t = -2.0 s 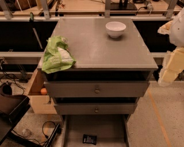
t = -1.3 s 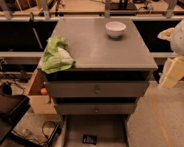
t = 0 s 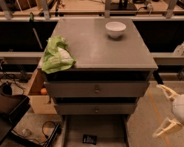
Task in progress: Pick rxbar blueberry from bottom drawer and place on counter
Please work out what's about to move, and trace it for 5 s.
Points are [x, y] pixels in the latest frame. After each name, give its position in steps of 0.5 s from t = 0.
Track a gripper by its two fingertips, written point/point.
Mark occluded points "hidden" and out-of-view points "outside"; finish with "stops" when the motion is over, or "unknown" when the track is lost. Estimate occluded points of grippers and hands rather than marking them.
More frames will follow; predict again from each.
robot gripper: [157, 86]/[154, 136] [149, 87]/[144, 135] [130, 96]/[123, 141] [111, 107]/[104, 146] [101, 112]/[94, 146] [100, 112]/[94, 146] [100, 112]/[95, 145] [102, 112]/[98, 141] [104, 114]/[100, 143] [106, 117]/[102, 146] [101, 120]/[97, 146]

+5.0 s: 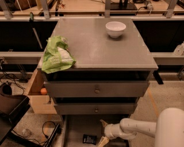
robot gripper: [101, 120]/[97, 146] [96, 122]/[94, 146] [94, 124]/[92, 146] [92, 128]/[92, 146] [92, 129]/[91, 146] [91, 131]/[90, 146] [90, 131]/[90, 146] [89, 130]/[90, 146] [88, 130]/[89, 146] [87, 130]/[88, 145] [87, 130]/[89, 146]

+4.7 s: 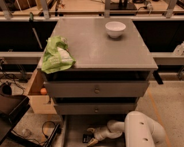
dark blue rxbar blueberry: [90, 139] [90, 139] [90, 139] [89, 140] [90, 140] [90, 140] [91, 140] [94, 136] [103, 127] [112, 120] [120, 117]
robot gripper: [87, 130]/[88, 145] [87, 130]/[90, 146] [87, 129]/[90, 146] [87, 130]/[89, 146] [85, 134]/[85, 143] [85, 134]/[86, 143] [86, 134]/[86, 143] [88, 130]/[89, 140] [97, 121]/[98, 130] [106, 114]/[107, 122] [114, 110]/[114, 119]

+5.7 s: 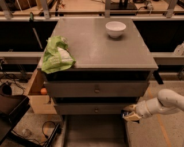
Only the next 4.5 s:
dark blue rxbar blueberry: [131, 116] [136, 111] [143, 101] [145, 83] [142, 66] [135, 53] [124, 48] [123, 49] [122, 51] [121, 54]
robot gripper: [123, 109]/[124, 118] [128, 103]/[128, 112] [134, 92]/[134, 102] [136, 74]/[134, 84] [133, 58]/[132, 68] [127, 45]/[125, 54] [117, 41]/[116, 49] [116, 41]/[116, 50] [116, 43]/[115, 52] [116, 44]/[114, 55]

